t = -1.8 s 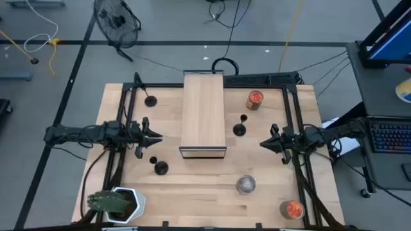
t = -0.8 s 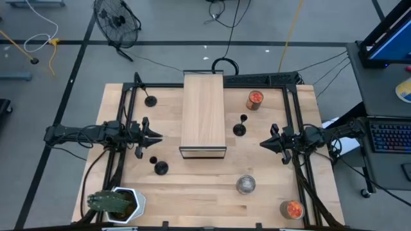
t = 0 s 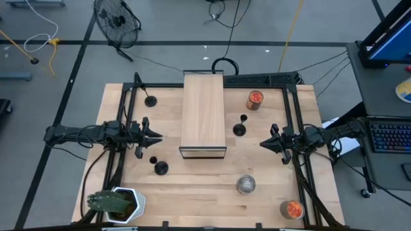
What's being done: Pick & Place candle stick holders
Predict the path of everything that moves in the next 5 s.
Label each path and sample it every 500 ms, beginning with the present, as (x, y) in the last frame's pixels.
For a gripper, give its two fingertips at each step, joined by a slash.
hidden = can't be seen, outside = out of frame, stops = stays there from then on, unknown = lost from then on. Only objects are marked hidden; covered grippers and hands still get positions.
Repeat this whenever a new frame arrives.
robot's left gripper: (163, 137)/(162, 140) (163, 137)/(162, 140) (163, 137)/(162, 140) (159, 126)/(158, 129) (152, 108)/(153, 111) (153, 96)/(154, 98) (155, 88)/(157, 89) (146, 91)/(149, 91) (150, 91)/(153, 92) (150, 90)/(153, 91) (145, 87)/(149, 87)

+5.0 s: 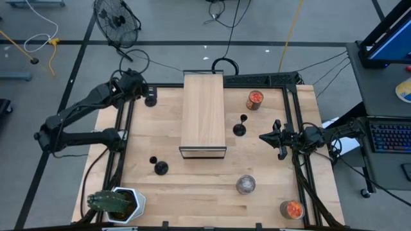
robot's left gripper: (145, 87)/(149, 87) (140, 84)/(149, 85) (139, 84)/(148, 85) (135, 86)/(142, 85) (137, 88)/(145, 87) (135, 87)/(142, 86) (137, 91)/(144, 89) (136, 89)/(143, 87) (136, 87)/(143, 85) (137, 87)/(143, 84) (133, 89)/(140, 87)

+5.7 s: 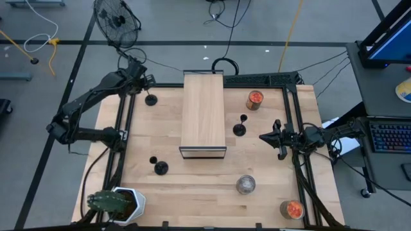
black candlestick holder: (149, 96) (147, 93) (148, 86) (157, 74) (173, 68) (180, 71) (183, 89) (186, 108) (188, 123) (189, 128) (190, 132)
robot's left gripper: (139, 90)/(145, 88) (142, 90)/(143, 89) (142, 85)/(142, 85) (146, 74)/(146, 74) (158, 70)/(158, 70) (169, 68)/(169, 68) (179, 70)/(179, 70) (181, 90)/(181, 90) (178, 112)/(178, 112) (180, 115)/(180, 115) (184, 120)/(184, 120)

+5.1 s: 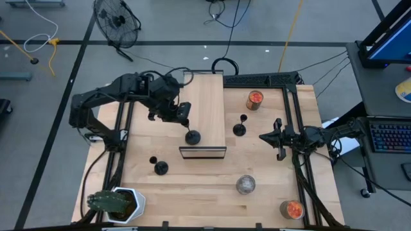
robot's left gripper: (184, 121)/(184, 121) (184, 121)/(185, 121) (184, 121)/(187, 120) (180, 121)/(183, 121) (165, 140)/(168, 141) (157, 139)/(160, 141) (151, 156)/(153, 159) (153, 166)/(155, 168) (153, 163)/(155, 166) (154, 162)/(156, 165) (156, 166)/(158, 169)

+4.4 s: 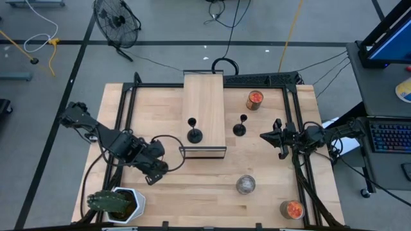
black candlestick holder: (159, 166) (159, 166) (159, 166) hidden hidden hidden hidden hidden (160, 167) (165, 171) (184, 181)
robot's left gripper: (154, 162)/(156, 165) (157, 166)/(158, 169) (157, 166)/(159, 169) (154, 163)/(156, 166) (152, 159)/(154, 162) (155, 161)/(158, 163) (154, 160)/(156, 162) (153, 160)/(155, 163) (155, 162)/(156, 163) (159, 166)/(160, 167) (171, 171)/(171, 171)
robot's right gripper: (260, 136)/(260, 136) (260, 136)/(260, 136) (260, 136)/(260, 136) (260, 136)/(260, 136) (260, 136)/(260, 136) (260, 136)/(260, 136) (260, 136)/(260, 136) (260, 136)/(260, 136) (260, 136)/(260, 136) (262, 134)/(262, 134) (268, 129)/(268, 129)

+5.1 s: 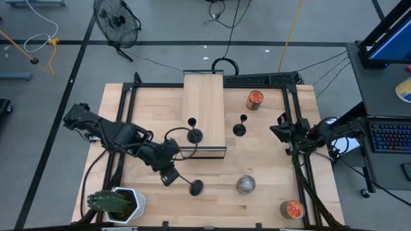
black candlestick holder: (188, 183) (227, 180) (241, 173) (241, 169) (239, 167) stops
robot's left gripper: (177, 173)/(177, 174) (211, 173)/(212, 173) (225, 167)/(225, 167) (229, 166)/(229, 166) (226, 162)/(226, 162) (226, 160)/(227, 161) (228, 161)/(229, 161) (228, 162)/(229, 162) (229, 164)/(229, 164) stops
robot's right gripper: (270, 128)/(270, 128) (277, 134)/(277, 134) (267, 142)/(267, 142) (256, 148)/(255, 146) (243, 159)/(241, 151) (231, 165)/(229, 156) (226, 164)/(224, 157) (225, 163)/(224, 158) (226, 164)/(225, 162) stops

